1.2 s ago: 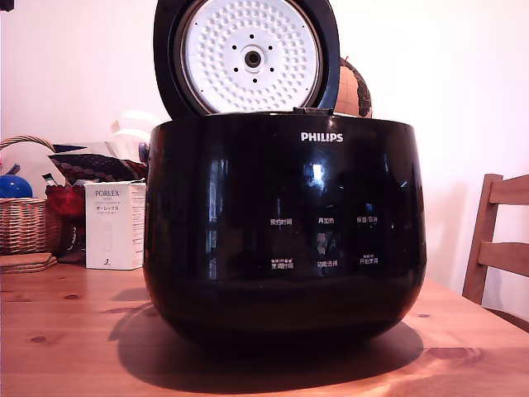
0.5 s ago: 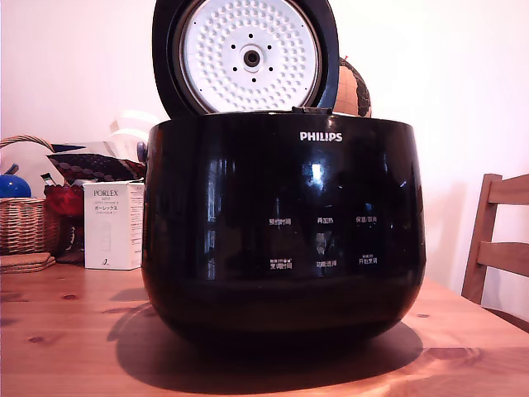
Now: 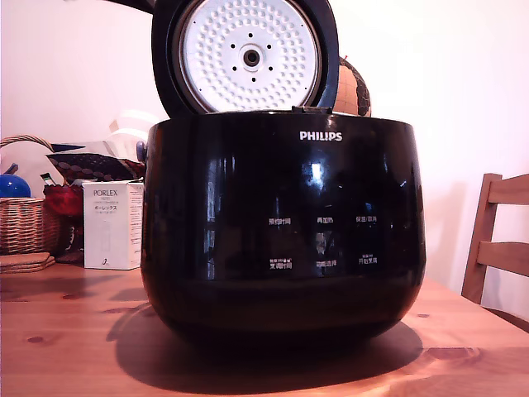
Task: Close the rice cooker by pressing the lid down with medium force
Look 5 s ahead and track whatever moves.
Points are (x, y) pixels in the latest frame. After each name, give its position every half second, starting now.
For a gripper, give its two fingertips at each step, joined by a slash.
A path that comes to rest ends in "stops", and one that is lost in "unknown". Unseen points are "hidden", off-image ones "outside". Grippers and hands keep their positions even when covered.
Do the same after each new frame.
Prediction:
black rice cooker lid: (246, 51) (246, 51) (249, 49) (262, 50) (268, 50) (267, 49) (271, 53) (278, 62) (282, 75) (285, 87) (287, 90)
black robot gripper: (168, 16)/(164, 8) (220, 10)/(216, 4) (235, 18)/(231, 13) (245, 10)/(240, 8) outside outside outside (253, 20)/(246, 18) (256, 39)/(247, 41) (257, 56)/(247, 61) (255, 62)/(246, 66)

